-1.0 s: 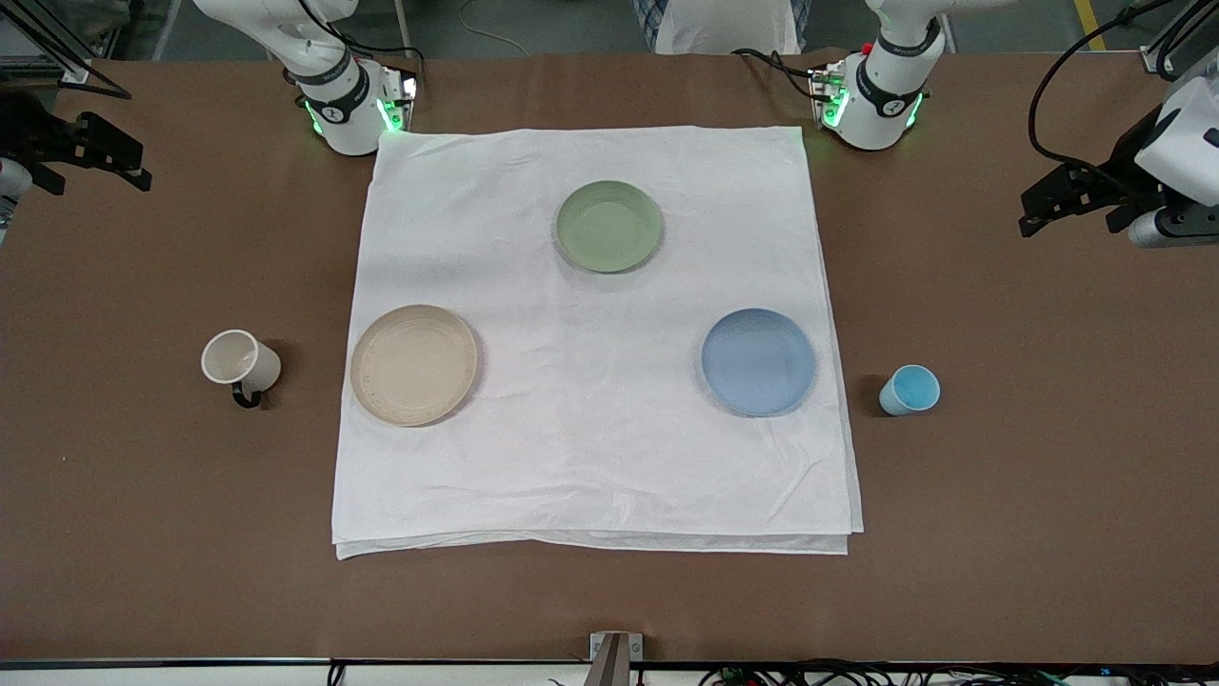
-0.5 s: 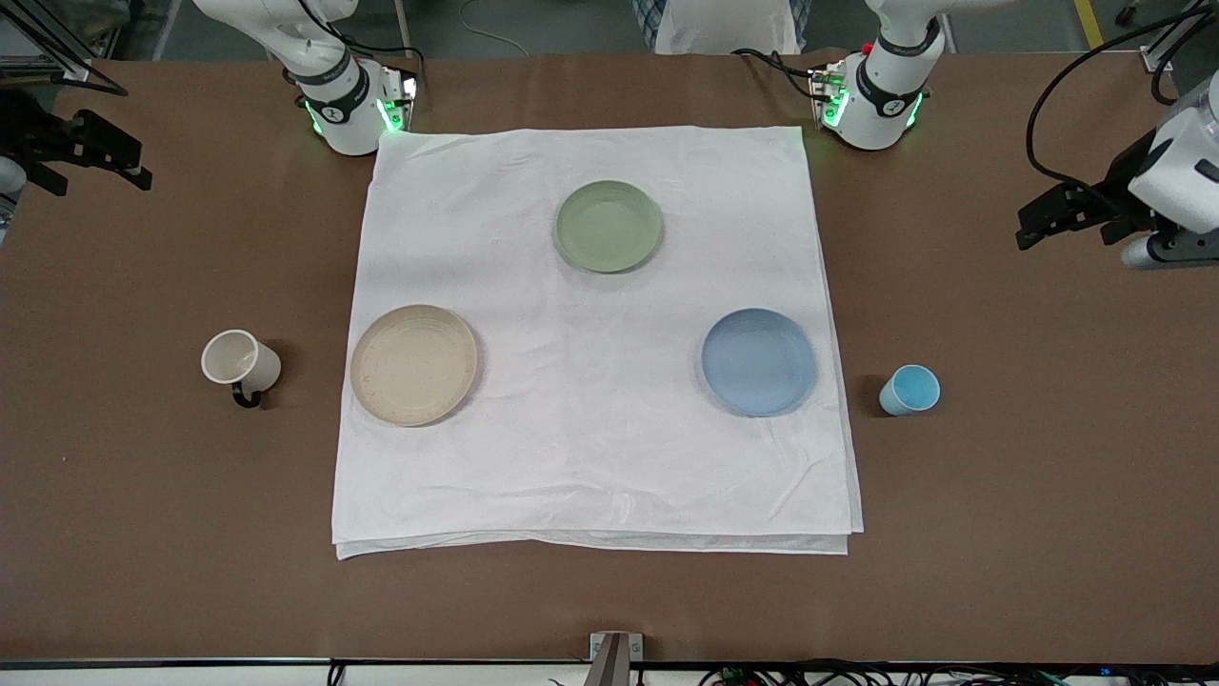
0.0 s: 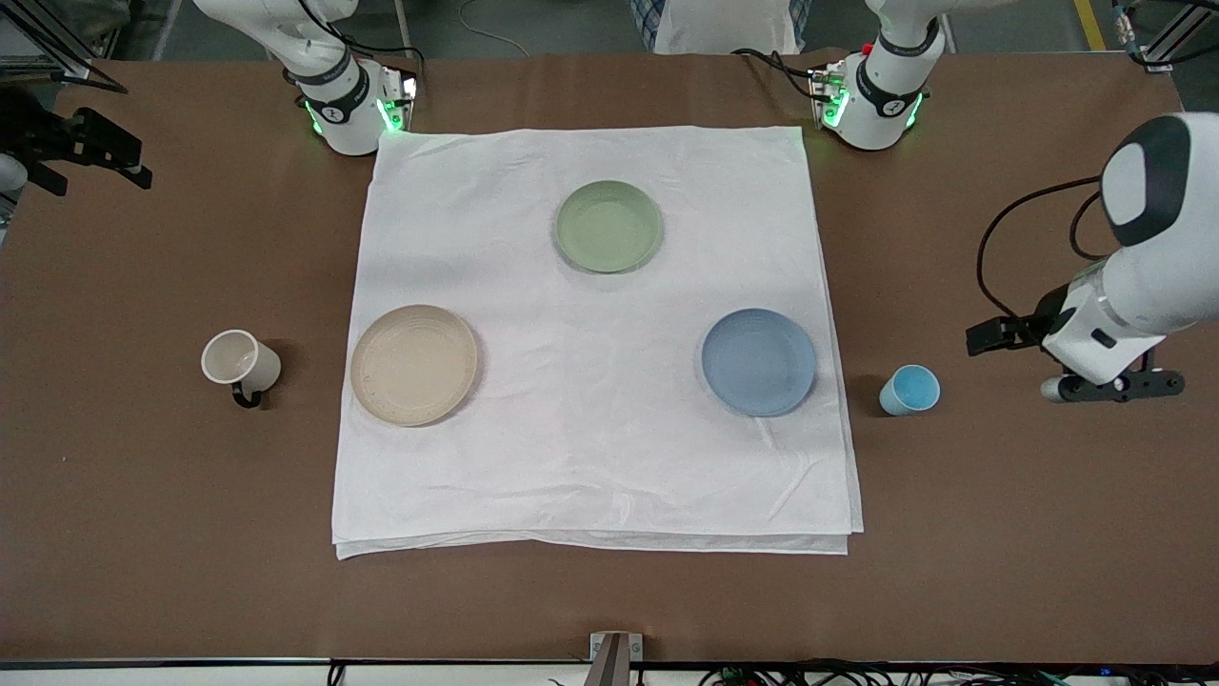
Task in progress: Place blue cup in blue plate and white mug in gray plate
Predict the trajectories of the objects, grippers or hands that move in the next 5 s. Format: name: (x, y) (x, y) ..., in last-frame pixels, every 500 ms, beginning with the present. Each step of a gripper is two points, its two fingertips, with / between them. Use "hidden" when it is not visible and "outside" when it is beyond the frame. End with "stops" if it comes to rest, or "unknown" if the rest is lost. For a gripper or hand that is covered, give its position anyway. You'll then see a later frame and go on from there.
blue cup: (910, 391) (910, 391) (910, 391) (901, 392) (855, 385) (786, 370) (766, 366) stops
white mug with black handle: (240, 364) (240, 364) (240, 364) (240, 364) (240, 364) (240, 364) (245, 357) (328, 334) (412, 332) stops
robot's left gripper: (972, 348)/(1038, 344) (921, 382)/(972, 379) (908, 394)/(945, 391) (920, 394)/(922, 394) (850, 375)/(852, 374) (778, 363)/(781, 363) (780, 374)/(808, 366) (902, 381)/(961, 361) (1024, 306)/(1101, 296) (1024, 229)/(1103, 221) (998, 224)/(1075, 220)
robot's right gripper: (69, 189)/(147, 181) (67, 188)/(145, 181) (88, 215)/(162, 208) (132, 328)/(195, 326) (195, 387)/(249, 386) (222, 395)/(268, 390) (244, 389)/(255, 388) (322, 369)/(332, 369) (406, 358)/(416, 359) (382, 361)/(420, 366) (203, 358)/(262, 356)

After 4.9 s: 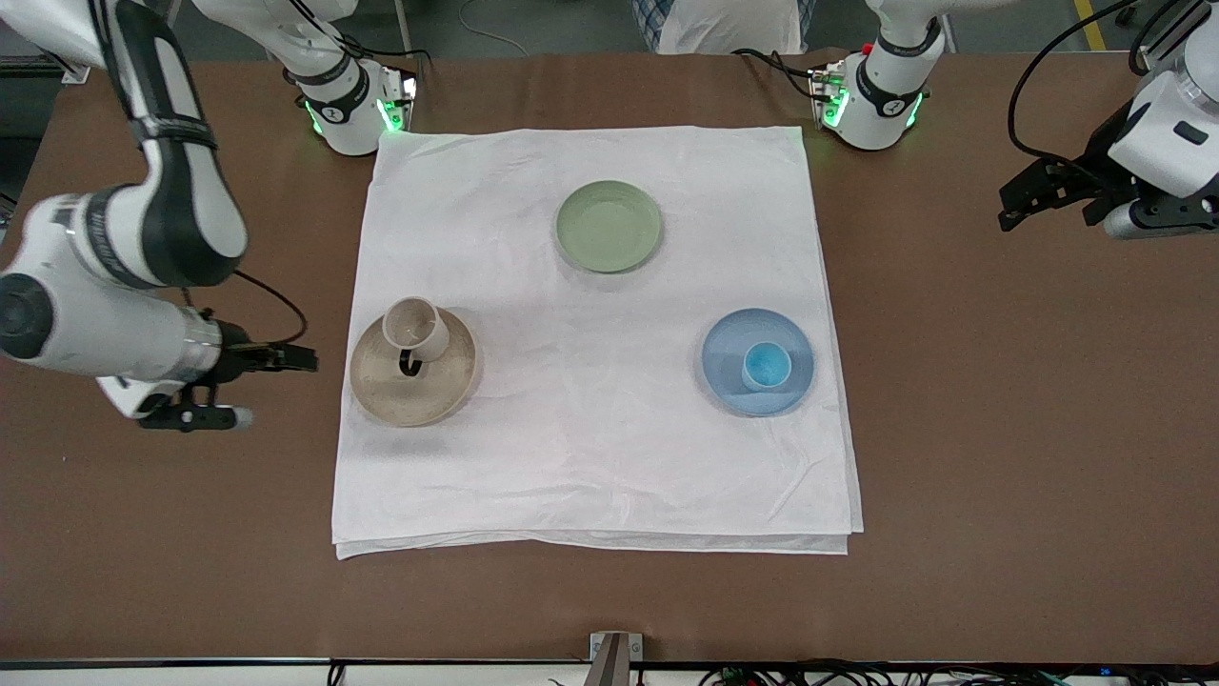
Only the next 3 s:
robot's right gripper: (260, 364)/(316, 364) (135, 332)/(199, 331) (129, 329)/(196, 327) (116, 290)/(187, 286) (119, 246)/(192, 241) (91, 211)/(167, 207) (87, 219)/(164, 216)

